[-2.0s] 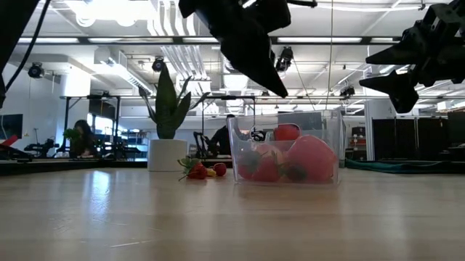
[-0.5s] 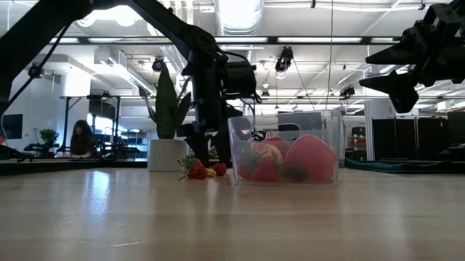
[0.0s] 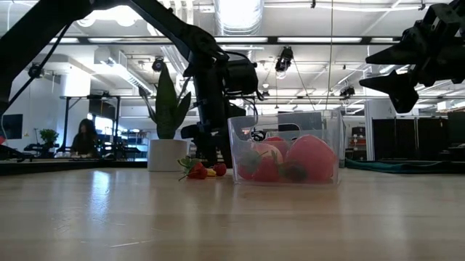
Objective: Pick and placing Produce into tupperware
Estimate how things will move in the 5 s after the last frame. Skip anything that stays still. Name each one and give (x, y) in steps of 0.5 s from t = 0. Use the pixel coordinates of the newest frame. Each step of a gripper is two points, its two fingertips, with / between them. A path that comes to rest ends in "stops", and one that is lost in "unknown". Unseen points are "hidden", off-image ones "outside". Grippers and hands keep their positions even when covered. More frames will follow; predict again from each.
robot's left gripper: (216, 167)/(228, 168) (215, 168)/(227, 168) (216, 168)/(225, 168) (208, 171)/(215, 172) (213, 171)/(220, 171) (213, 171)/(220, 172) (219, 169)/(222, 170) (269, 92)/(272, 90) (299, 79)/(311, 66) (212, 111)/(221, 107) (210, 152)/(217, 153)

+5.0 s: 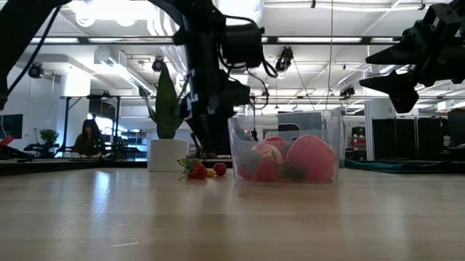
dark red berry: (219, 170) (219, 170) (219, 170) (219, 170) (219, 170) (219, 170) (258, 96) (285, 101) (284, 140) (280, 147) (277, 154)
robot's left gripper: (210, 152)/(217, 153) (212, 161)/(220, 162) (218, 162)/(226, 162) (219, 167)/(227, 167) (217, 172)/(225, 173) (217, 172)/(222, 173) (246, 115)/(251, 113) (300, 62)/(308, 52) (231, 91)/(230, 86) (186, 148)/(170, 154) (208, 146)/(189, 153)

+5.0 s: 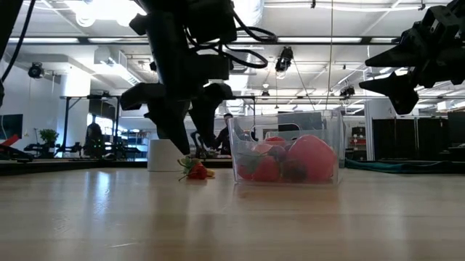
small leafy strawberry: (196, 172) (196, 172) (196, 172) (196, 172) (196, 172) (197, 172) (197, 172) (228, 119) (273, 37) hidden hidden
robot's left gripper: (208, 146)/(189, 153) (214, 151)/(195, 158) (211, 159)/(195, 165) (203, 171)/(187, 177) (210, 170)/(195, 177) (208, 171)/(198, 175) (205, 178)/(197, 181) (207, 165)/(199, 168) (280, 45)/(278, 42) (282, 71)/(286, 67) (198, 117)/(188, 122)

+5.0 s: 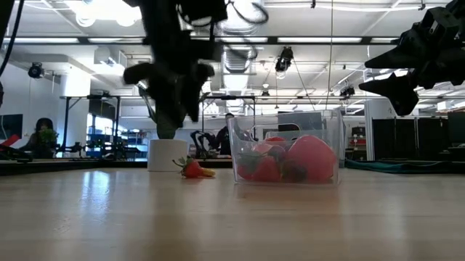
strawberry with stem: (191, 169) (191, 169) (191, 169) (191, 169) (191, 169) (191, 169) (191, 169) (261, 66) (287, 133) hidden hidden
robot's left gripper: (198, 117)/(188, 122) (192, 144)/(177, 150) (201, 155)/(189, 160) (201, 158)/(190, 162) (198, 169)/(188, 174) (198, 170)/(189, 174) (197, 170)/(191, 173) (261, 74)/(259, 72) (302, 66)/(303, 63) (195, 129)/(183, 136) (198, 150)/(189, 155)

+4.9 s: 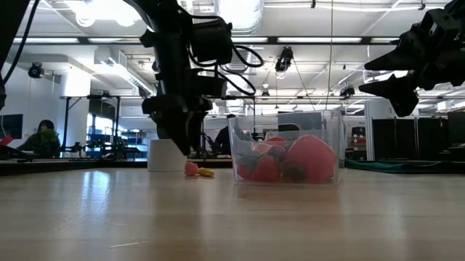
pink raspberry: (191, 169) (191, 169) (191, 169) (191, 169) (191, 169) (226, 137) (269, 97) (289, 132) (292, 136) stops
robot's left gripper: (195, 150)/(187, 155) (197, 153)/(191, 155) (197, 158)/(194, 159) (194, 167)/(191, 170) (193, 170)/(191, 172) (198, 160)/(197, 161) (274, 65)/(274, 60) (281, 72)/(284, 61) (208, 131)/(192, 136) (213, 159)/(199, 165) (209, 170)/(196, 176)

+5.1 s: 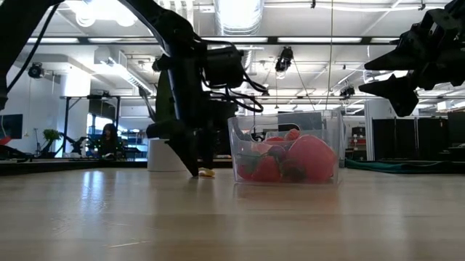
yellow baby corn: (206, 173) (205, 173) (216, 146) (270, 48) (276, 101) (271, 146) stops
robot's left gripper: (208, 171)/(197, 175) (203, 174)/(197, 176) (201, 172)/(201, 172) (267, 55)/(267, 55) (282, 73)/(282, 70) (228, 18)/(227, 6) (146, 12)/outside (109, 11)/outside (101, 14)/outside (104, 109)/(89, 101) (107, 119)/(93, 114)

